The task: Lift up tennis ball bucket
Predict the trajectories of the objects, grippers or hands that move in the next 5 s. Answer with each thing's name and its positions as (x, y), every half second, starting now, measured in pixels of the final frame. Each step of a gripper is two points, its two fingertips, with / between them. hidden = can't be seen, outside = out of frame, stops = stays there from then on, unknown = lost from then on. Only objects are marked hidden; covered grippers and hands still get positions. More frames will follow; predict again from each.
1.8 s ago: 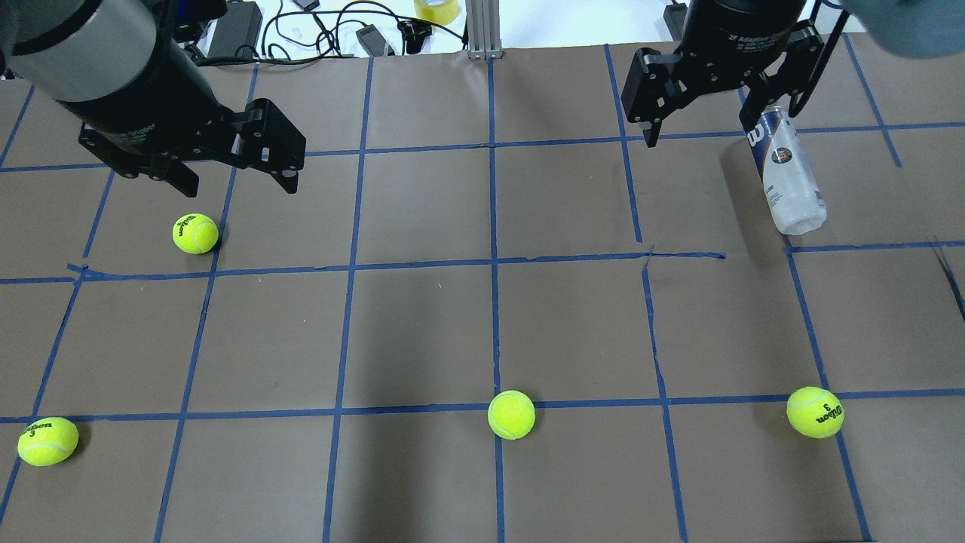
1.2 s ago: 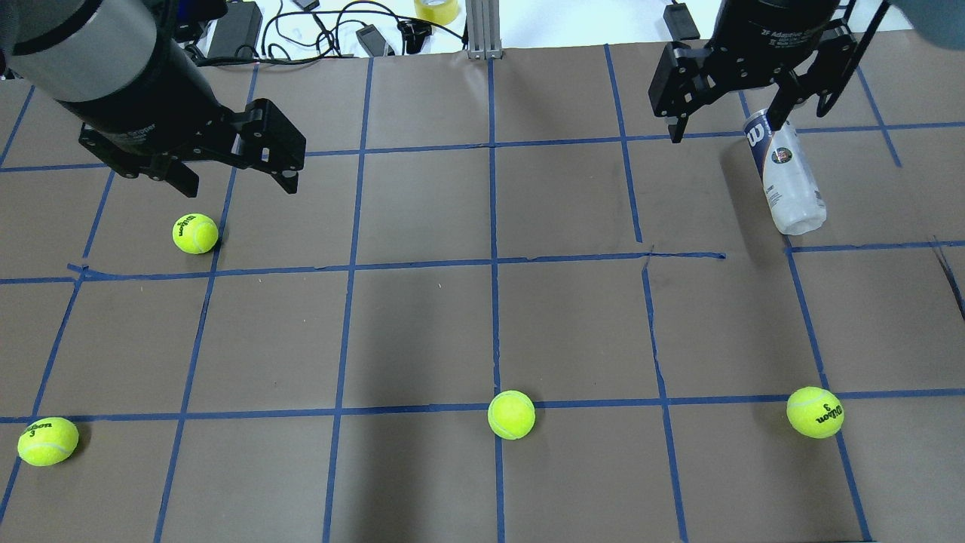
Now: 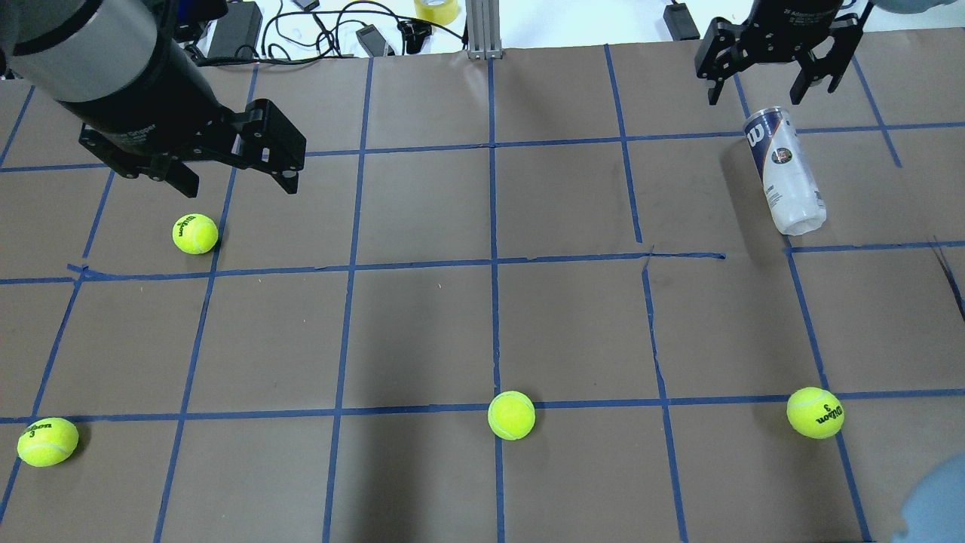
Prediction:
white and navy tennis ball can: (786, 170) (786, 170) (786, 170) (786, 170) (786, 170) (786, 171) (776, 167) (753, 157) (729, 146) (668, 152) (590, 165)
robot's right gripper: (715, 100)/(791, 100) (758, 87)/(824, 87) (761, 102)/(819, 99) (753, 126)/(804, 122) (746, 133)/(794, 129) (745, 135)/(791, 131) (749, 135)/(788, 131) (749, 119)/(788, 114) (692, 109)/(730, 97) (595, 131)/(624, 108) (518, 158)/(536, 127)

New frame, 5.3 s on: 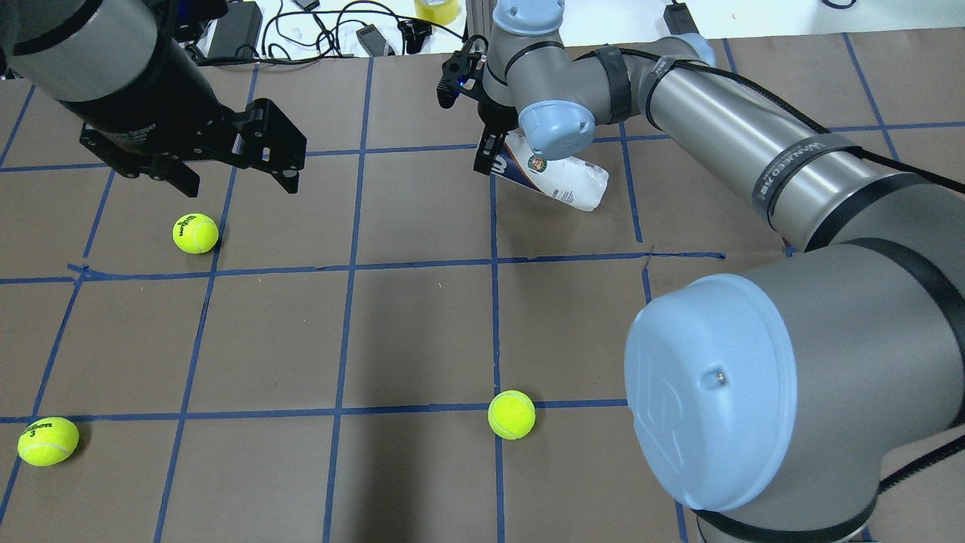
white and navy tennis ball can: (549, 172) (508, 180) (482, 191) (463, 204) (457, 208) (457, 208) (457, 208) (457, 208) (457, 208) (457, 206) (460, 192)
robot's left gripper: (202, 189)/(292, 184) (202, 191)/(291, 185) (201, 192)/(291, 186) (204, 195)/(293, 190) (214, 193)/(302, 187) (269, 186)/(337, 167) (320, 167)/(371, 147) (349, 179)/(387, 165) (379, 200)/(410, 182) (401, 209)/(421, 195) (419, 188)/(423, 184)
robot's right gripper: (484, 170)/(497, 137) (444, 189)/(449, 153) (428, 204)/(430, 167) (405, 212)/(408, 166) (433, 184)/(441, 139) (515, 134)/(532, 91) (574, 111)/(610, 72) (605, 97)/(657, 57) (626, 123)/(690, 90) (644, 134)/(711, 102) (666, 125)/(735, 94)

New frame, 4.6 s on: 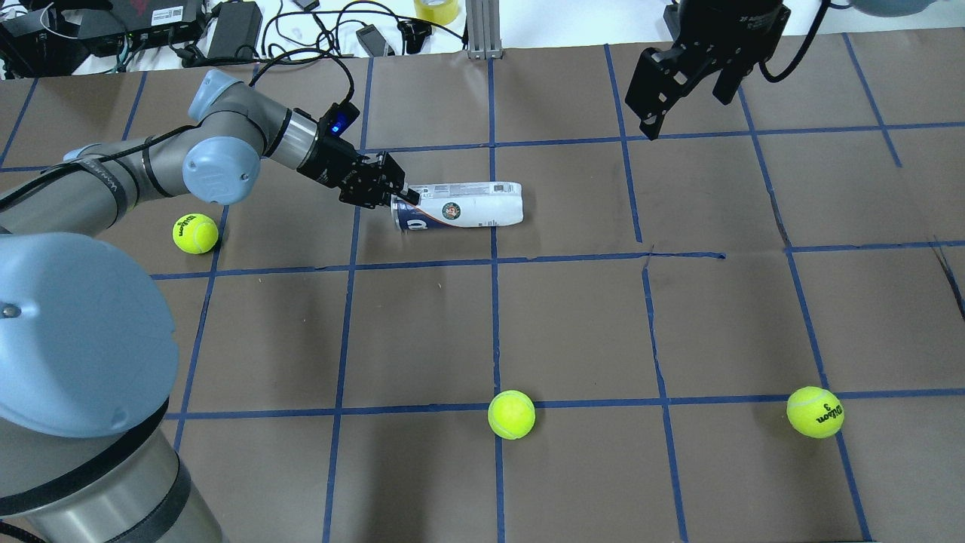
white and navy tennis ball can: (457, 205) (460, 190) (455, 168) (432, 143) (419, 152) (409, 161) (413, 162) (423, 165) stops
robot's left gripper: (405, 207)/(420, 196) (420, 184)/(424, 181) (441, 137)/(443, 135) (429, 115)/(432, 114) (429, 141)/(433, 141) (422, 151)/(425, 152) (427, 153)/(430, 154) (438, 162)/(442, 163) (417, 145)/(460, 154) (397, 96)/(463, 108) (349, 132)/(426, 145)
robot's right gripper: (649, 133)/(716, 101) (667, 124)/(736, 93) (666, 125)/(735, 94) (667, 124)/(736, 94) (677, 122)/(746, 94) (686, 125)/(762, 103) (665, 115)/(746, 100) (663, 130)/(748, 125) stops

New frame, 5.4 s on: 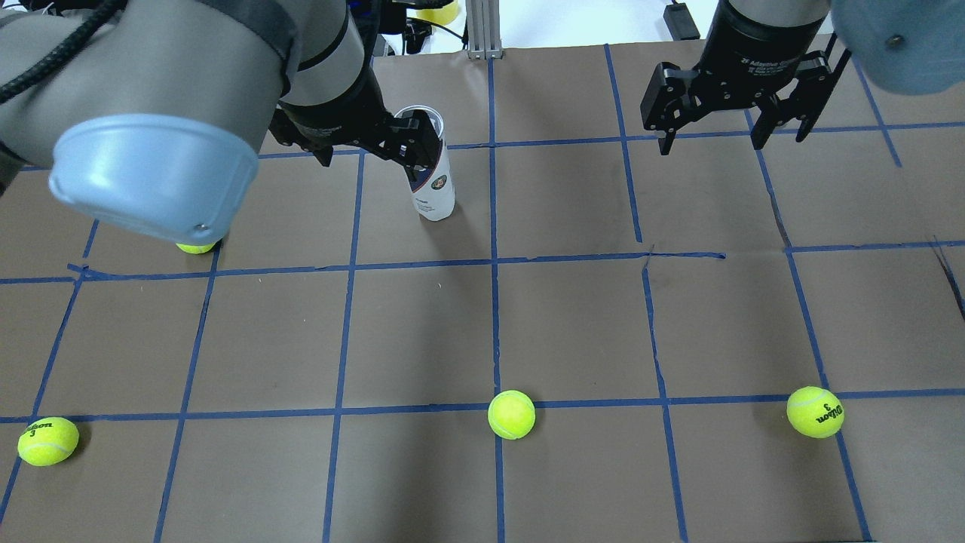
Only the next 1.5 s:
robot's left gripper: (330, 158)/(409, 169) (237, 159)/(319, 155) (205, 179)/(289, 172) (197, 161)/(281, 152)

